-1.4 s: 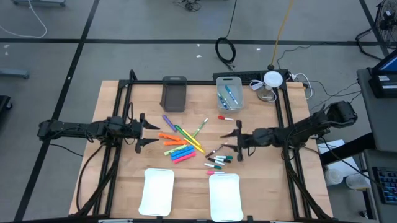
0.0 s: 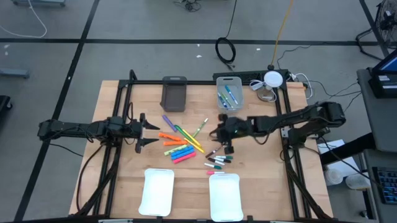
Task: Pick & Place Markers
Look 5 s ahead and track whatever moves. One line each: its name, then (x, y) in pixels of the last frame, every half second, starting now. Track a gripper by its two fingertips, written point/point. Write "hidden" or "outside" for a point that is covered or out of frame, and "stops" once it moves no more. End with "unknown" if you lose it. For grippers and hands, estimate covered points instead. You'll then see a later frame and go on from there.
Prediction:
brown-capped marker: (216, 150) hidden hidden hidden hidden (216, 150) (216, 151) (216, 151) (214, 152) (210, 152) (205, 148)
robot's right gripper: (212, 139)/(211, 133) (211, 150)/(210, 144) (213, 149)/(212, 144) (222, 153)/(221, 148) (223, 153)/(222, 148) (223, 153)/(223, 151) (222, 151)/(222, 150) (221, 151)/(221, 151) (219, 150)/(218, 150) (216, 150)/(216, 150) (207, 149)/(207, 148)

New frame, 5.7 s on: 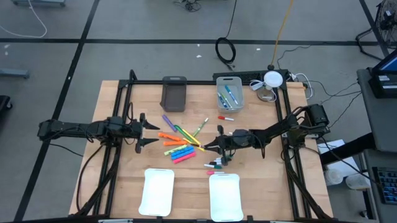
brown-capped marker: (203, 147) (208, 164) (208, 164) (206, 137) (212, 115) (219, 95) (228, 91) (228, 91) (226, 93) stops
robot's right gripper: (204, 147)/(204, 146) (209, 164)/(209, 163) (208, 162)/(208, 161) (205, 138)/(205, 137) (217, 114)/(217, 113) (223, 95)/(224, 95) (231, 94)/(232, 94) (231, 95)/(233, 94) (231, 96)/(234, 94) (209, 107)/(211, 102) (197, 128)/(196, 124)

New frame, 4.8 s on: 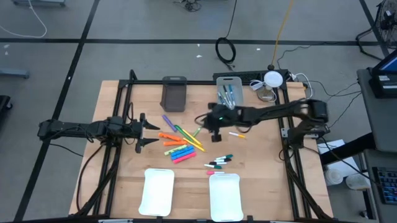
light green marker: (200, 128) (200, 128) (199, 128) (198, 128) (199, 130) (199, 134) (205, 139) (218, 136) (232, 127) stops
robot's right gripper: (201, 124)/(201, 119) (197, 129)/(197, 125) (200, 128)/(200, 124) (202, 129)/(201, 126) (201, 130)/(201, 129) (198, 134)/(198, 133) (203, 142)/(203, 142) (215, 136)/(215, 136) (231, 127)/(231, 126) stops

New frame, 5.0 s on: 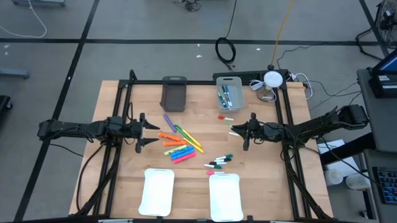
light green marker: (232, 127) (232, 127) (232, 127) (232, 127) (232, 127) (234, 119) (238, 100) (236, 95) (231, 97) (226, 100) (225, 101)
robot's right gripper: (231, 127)/(232, 126) (231, 127)/(232, 126) (231, 127)/(232, 126) (231, 127)/(232, 126) (231, 127)/(232, 126) (232, 125)/(232, 125) (241, 102)/(241, 101) (237, 91)/(238, 91) (231, 92)/(233, 91) (228, 94)/(232, 91) (225, 96)/(228, 93)

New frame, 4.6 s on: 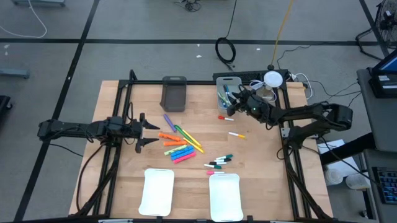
white marker with yellow cap: (237, 134) (237, 134) (237, 134) (237, 134) (237, 134) (237, 134) (237, 135) (237, 135) (236, 135) (231, 136) (232, 144)
robot's right gripper: (228, 94)/(231, 92) (223, 99)/(226, 96) (220, 97)/(223, 93) (220, 131)/(219, 126) (234, 127)/(235, 122) (237, 135)/(238, 130) (234, 137)/(235, 133) (238, 138)/(238, 137) (228, 133)/(228, 133) (225, 131)/(225, 130) (227, 144)/(227, 143)

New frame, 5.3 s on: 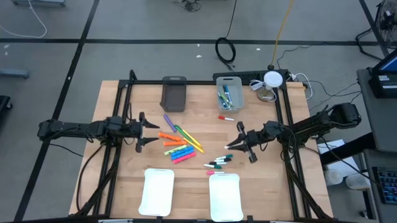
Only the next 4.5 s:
white marker with yellow cap: (233, 146) (230, 162) (228, 179) (226, 190) (224, 192) stops
robot's right gripper: (228, 146)/(227, 145) (229, 162)/(228, 161) (232, 194)/(231, 194) (222, 197)/(221, 196) (221, 197)/(219, 195) (211, 175)/(210, 171) (221, 121)/(223, 114) (227, 118)/(229, 112) (228, 120)/(230, 114) (226, 121)/(228, 115)

